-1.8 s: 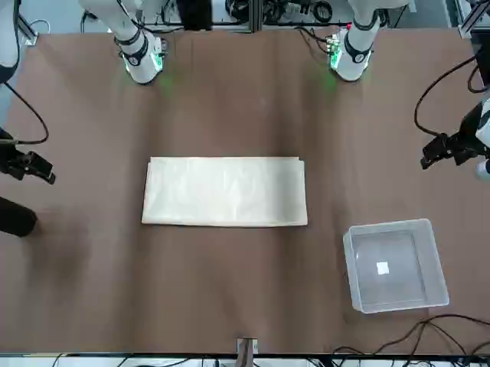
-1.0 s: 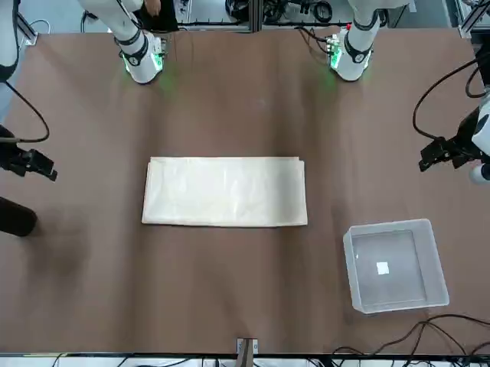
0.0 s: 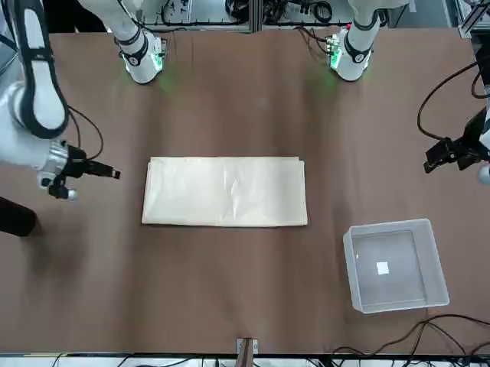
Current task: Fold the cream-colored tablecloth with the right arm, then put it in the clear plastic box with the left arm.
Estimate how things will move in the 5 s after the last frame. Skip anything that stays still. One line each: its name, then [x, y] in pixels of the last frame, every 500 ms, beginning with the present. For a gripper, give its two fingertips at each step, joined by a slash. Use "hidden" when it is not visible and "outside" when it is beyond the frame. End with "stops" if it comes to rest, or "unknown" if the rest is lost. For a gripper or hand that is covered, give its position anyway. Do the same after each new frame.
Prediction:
cream-colored tablecloth: [225, 192] [225, 192] [225, 192] [225, 192] [225, 192] [225, 192] [223, 194] [222, 195] [226, 193] [236, 192] [245, 191]
left gripper: [119, 179]/[120, 173] [137, 186]/[139, 181] [153, 192]/[154, 188] [154, 194]/[154, 190] [155, 196]/[154, 191] [155, 201]/[155, 196] [152, 203]/[152, 198] [152, 201]/[152, 198] [166, 194]/[166, 190] [186, 188]/[187, 184] [206, 184]/[208, 180]

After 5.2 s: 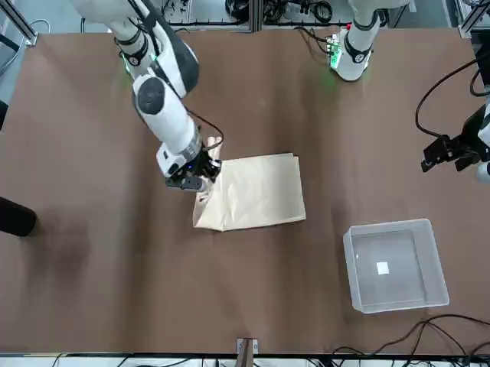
cream-colored tablecloth: [249, 190] [255, 190] [258, 190] [262, 190] [263, 190] stops
left gripper: [214, 182]/[216, 178] [237, 179]/[238, 176] [255, 178]/[256, 175] [266, 177]/[267, 174] [268, 179]/[269, 176] [271, 174]/[273, 171] [275, 170]/[276, 167] [281, 167]/[283, 164] [288, 169]/[291, 158] [284, 180]/[288, 165] [249, 210]/[252, 196]
right gripper: [423, 172]/[421, 164] [420, 171]/[417, 163] [418, 172]/[416, 164] [420, 173]/[417, 164] [420, 173]/[417, 164] [420, 173]/[417, 164] [420, 173]/[417, 164] [420, 172]/[417, 163] [421, 170]/[419, 162] [413, 167]/[411, 159] [372, 168]/[371, 160]

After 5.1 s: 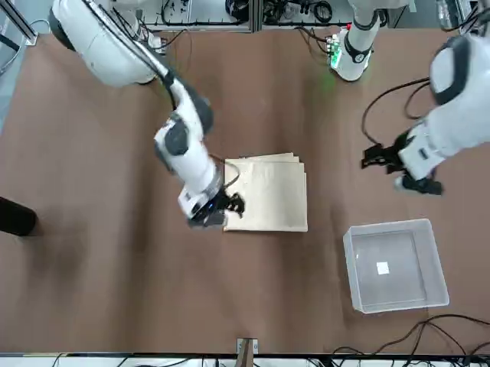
cream-colored tablecloth: [265, 193] [265, 193] [265, 193] [265, 193] [265, 194] [264, 194] [265, 193] [267, 189] [288, 180] [306, 172] [309, 173]
left gripper: [241, 217]/[244, 203] [158, 231]/[160, 215] [111, 218]/[113, 204] [73, 198]/[75, 188] [51, 187]/[53, 179] [49, 187]/[52, 179] [50, 187]/[53, 180] [60, 187]/[63, 179] [60, 187]/[62, 179] [53, 187]/[55, 180] [48, 186]/[51, 178]
right gripper: [362, 168]/[361, 161] [321, 182]/[321, 176] [306, 193]/[307, 188] [298, 203]/[300, 199] [292, 211]/[295, 206] [292, 213]/[294, 209] [293, 214]/[294, 210] [298, 204]/[299, 200] [315, 193]/[315, 189] [328, 183]/[328, 179] [320, 184]/[320, 180]

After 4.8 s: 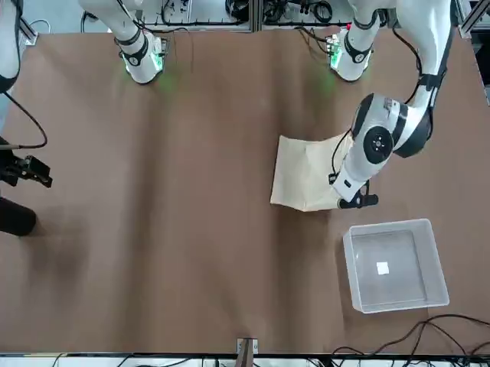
cream-colored tablecloth: [312, 172] [303, 174] [296, 173] [292, 174] [290, 177] stops
right gripper: [329, 184]/[330, 180] [305, 183]/[306, 180] [288, 188]/[289, 184] [278, 196]/[279, 192] [272, 197]/[273, 194] [267, 201]/[270, 196] [284, 201]/[285, 195] [302, 198]/[303, 191] [307, 188]/[309, 183] [305, 194]/[308, 189] [303, 198]/[306, 194]

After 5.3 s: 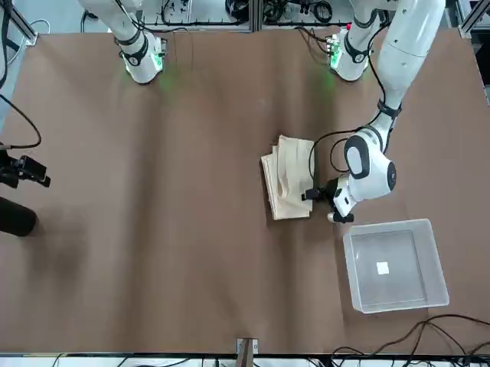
cream-colored tablecloth: [289, 179] [288, 179] [286, 180] [285, 178] [284, 177] [283, 175] [282, 172] [283, 170] [295, 169] [321, 167] [361, 162]
right gripper: [302, 200]/[305, 196] [296, 205]/[300, 200] [289, 210]/[293, 206] [288, 204]/[293, 200] [288, 198]/[292, 194] [287, 195]/[291, 191] [288, 195]/[290, 191] [292, 193]/[294, 190] [303, 190]/[305, 187] [326, 182]/[327, 179] [365, 176]/[366, 172]

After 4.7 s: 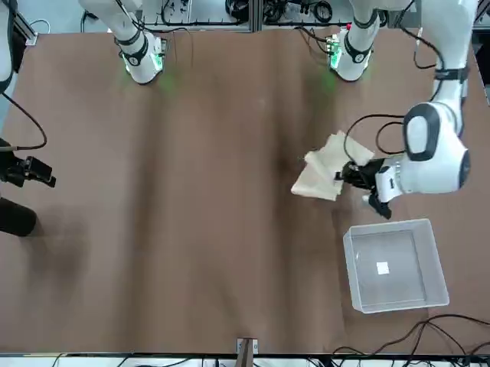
cream-colored tablecloth: [332, 166] [381, 160] [414, 186] [409, 209] [404, 233] [402, 248] [399, 261] [398, 267] [399, 270] stops
right gripper: [335, 179]/[336, 176] [385, 174]/[387, 170] [421, 197]/[423, 193] [413, 226]/[415, 222] [406, 254]/[407, 250] [402, 268]/[403, 264] [399, 277]/[400, 273] [401, 269]/[402, 264] [406, 249]/[406, 243] [412, 230]/[410, 222] [414, 186]/[412, 178]

